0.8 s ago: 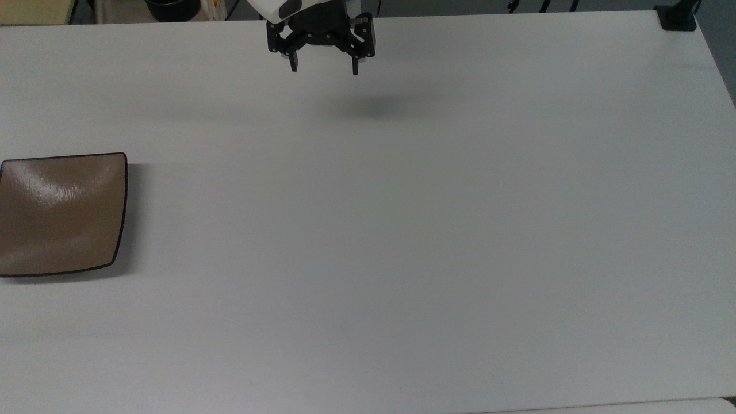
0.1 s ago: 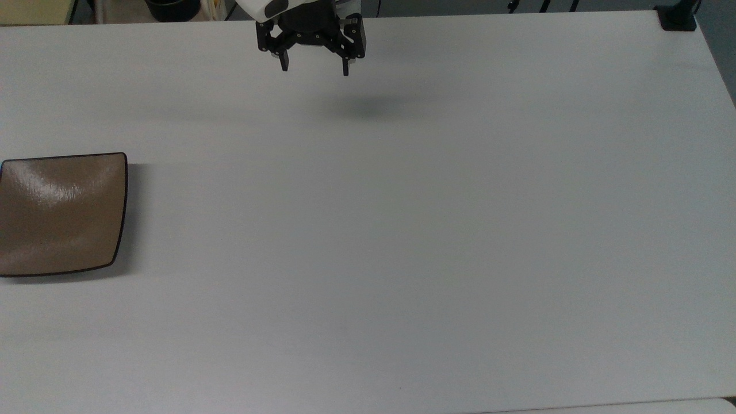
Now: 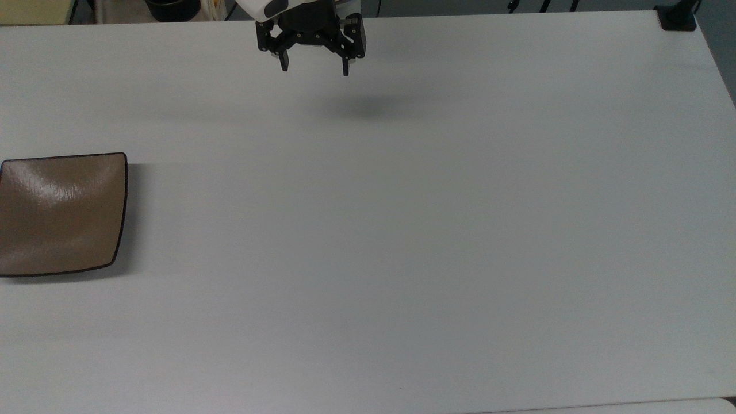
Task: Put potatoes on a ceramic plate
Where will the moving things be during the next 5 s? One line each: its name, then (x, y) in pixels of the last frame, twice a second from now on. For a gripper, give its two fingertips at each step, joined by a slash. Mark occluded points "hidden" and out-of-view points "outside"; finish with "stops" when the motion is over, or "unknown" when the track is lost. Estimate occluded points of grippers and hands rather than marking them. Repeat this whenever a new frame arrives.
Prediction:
gripper: (288, 66)/(344, 70) (268, 68)/(324, 75) (208, 72)/(257, 91) (88, 88)/(115, 119) outside outside outside outside outside outside outside

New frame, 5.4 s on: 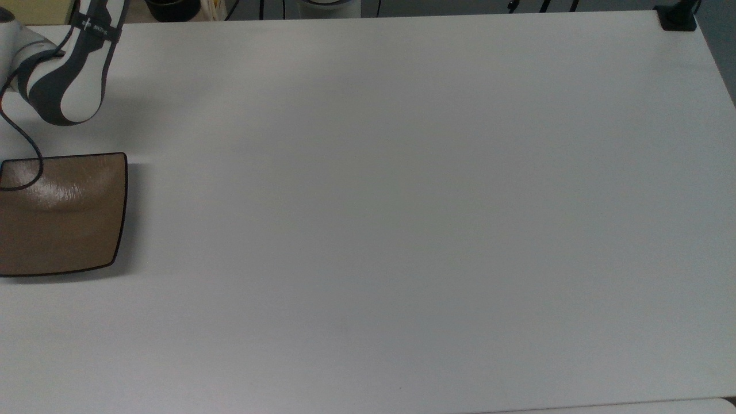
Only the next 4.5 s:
yellow potato: hidden hidden (16, 192) (42, 203) (62, 212) stops
gripper: outside outside outside (34, 172)/(44, 205) (53, 143)/(73, 178) (141, 88)/(187, 111) (223, 61)/(274, 77) (268, 53)/(323, 63) (279, 64)/(335, 69) (281, 66)/(337, 71)

